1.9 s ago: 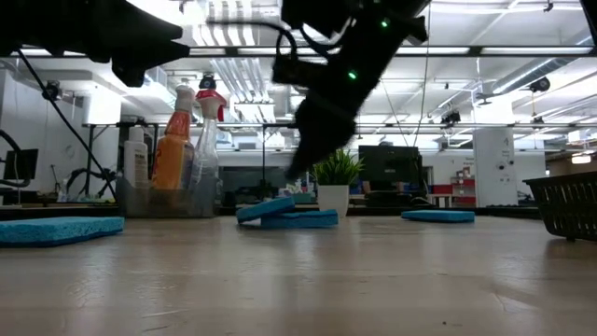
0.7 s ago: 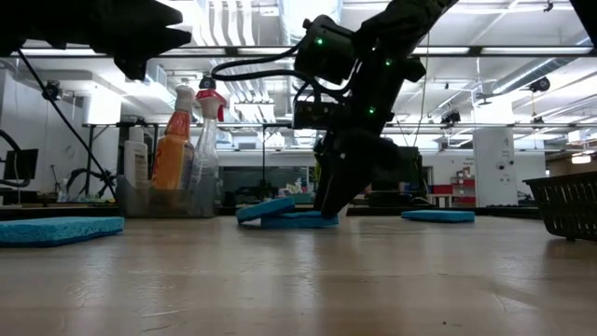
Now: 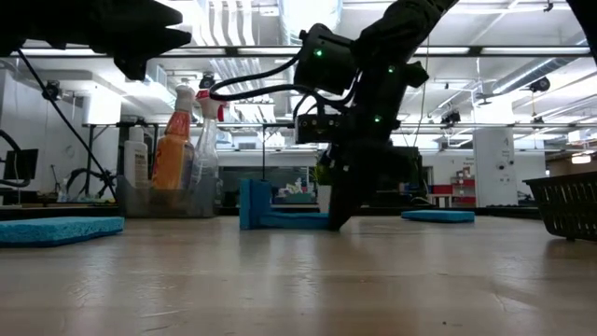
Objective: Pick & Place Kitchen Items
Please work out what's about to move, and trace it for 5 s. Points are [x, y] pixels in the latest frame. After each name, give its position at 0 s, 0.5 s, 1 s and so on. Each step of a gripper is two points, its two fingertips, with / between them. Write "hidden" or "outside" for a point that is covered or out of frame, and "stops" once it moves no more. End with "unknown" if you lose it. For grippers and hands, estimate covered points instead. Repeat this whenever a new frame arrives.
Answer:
blue sponge: [298, 220] [298, 220] [298, 220] [298, 220] [298, 220] [298, 220] [298, 220] [299, 214] [341, 190] [382, 166] [472, 124]
robot's left gripper: [190, 37]/[183, 20] [190, 38]/[183, 21] [188, 52]/[180, 35] stops
robot's right gripper: [336, 246]/[336, 246] [331, 229]/[331, 228] [263, 170]/[263, 170] [288, 188]/[285, 189] [294, 196]/[286, 186] [316, 212]/[311, 203] [324, 214]/[321, 213] [328, 243]/[327, 239] [334, 235]/[334, 235] [379, 213]/[379, 213] [511, 132]/[511, 132]

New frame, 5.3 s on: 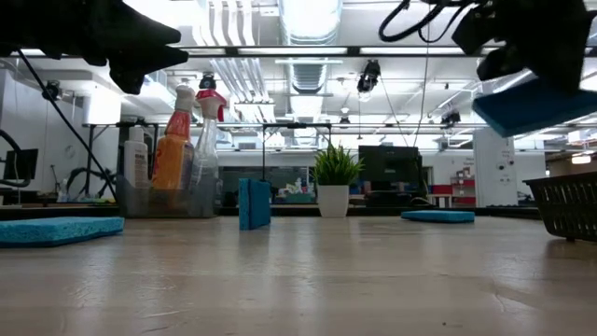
blue sponge: [536, 106] [588, 147] [588, 160] [589, 171] [593, 170] [583, 159] [578, 162] [574, 165] stops
robot's right gripper: [567, 115]/[566, 115] outside outside outside outside [578, 138]/[536, 148] [529, 139]/[496, 142] [466, 158]/[446, 153] [371, 166]/[350, 159] [356, 182]/[351, 176] [380, 168]/[380, 168]

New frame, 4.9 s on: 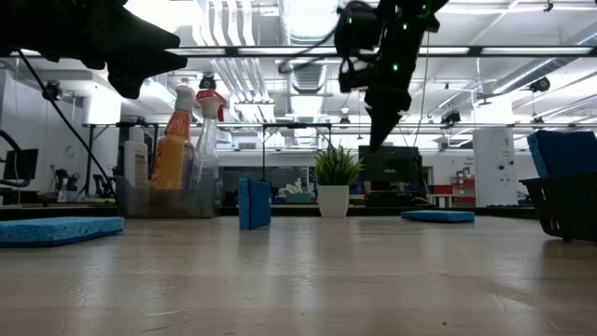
blue sponge: [438, 216] [440, 216] [442, 216] [439, 216] [437, 217] [439, 217] [432, 219] [415, 223] [423, 225] stops
robot's right gripper: [370, 162]/[370, 162] [405, 194]/[405, 194] [427, 217]/[427, 217] [430, 224]/[430, 224] [418, 211]/[418, 211] [431, 218]/[431, 218] [431, 232]/[431, 232] [416, 233]/[416, 233] [394, 220]/[377, 217] [386, 224]/[372, 214] [410, 251]/[397, 237]

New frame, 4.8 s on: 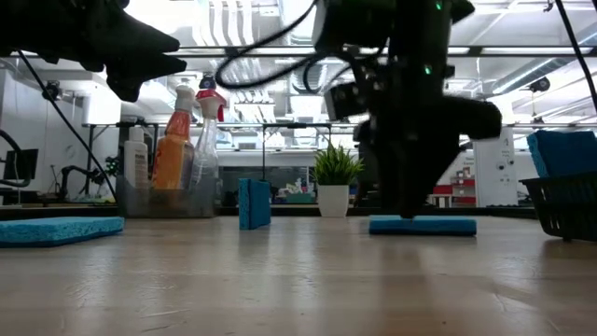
blue sponge: [423, 225] [428, 225] [419, 217] [386, 235] [375, 247] [374, 252] [375, 253] [375, 253] [375, 253] [366, 254] [338, 213]
robot's right gripper: [401, 237]/[387, 226] [407, 250]/[398, 237] [404, 237]/[404, 237] [391, 111]/[391, 112] [411, 108]/[410, 108] [427, 241]/[426, 241] [430, 267]/[430, 267] [439, 235]/[422, 232] [457, 273]/[371, 238] [417, 295]/[384, 272] [392, 238]/[392, 238]

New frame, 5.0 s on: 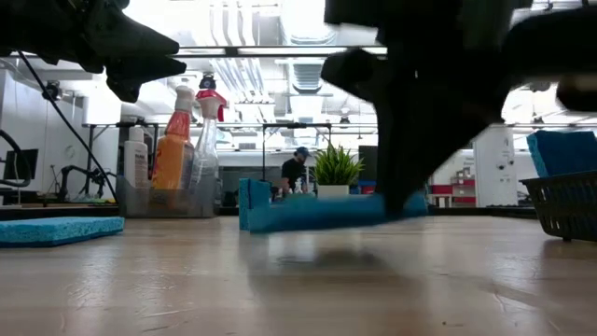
blue sponge: [338, 213] [393, 125] [449, 37] [512, 22] [558, 63] [581, 120] [590, 159] [593, 177] hidden hidden hidden
robot's right gripper: [392, 238]/[392, 238] outside outside [540, 43]/[540, 44] outside outside outside outside outside [538, 103]/[538, 103] [414, 55]/[407, 59]

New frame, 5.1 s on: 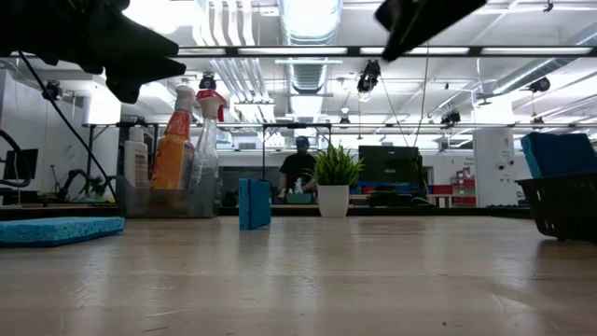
blue sponge: [255, 203] [255, 203] [255, 203] [255, 203] [249, 168] [243, 124] [203, 56] [222, 9] [363, 36] [474, 74] [571, 110]
robot's left gripper: [185, 69]/[178, 52] [180, 91]/[173, 75] [174, 112]/[172, 99] [173, 115]/[171, 103] [174, 115]/[172, 103] [173, 116]/[171, 105] [174, 115]/[173, 104] [176, 112]/[175, 100] stops
robot's right gripper: [401, 74]/[387, 81] [329, 173]/[301, 155] [281, 191]/[250, 172] [271, 210]/[246, 193] [265, 205]/[262, 203] [277, 191]/[276, 190] [235, 84]/[235, 84] outside [363, 42]/[363, 42] [515, 79]/[515, 79] [573, 123]/[573, 123]

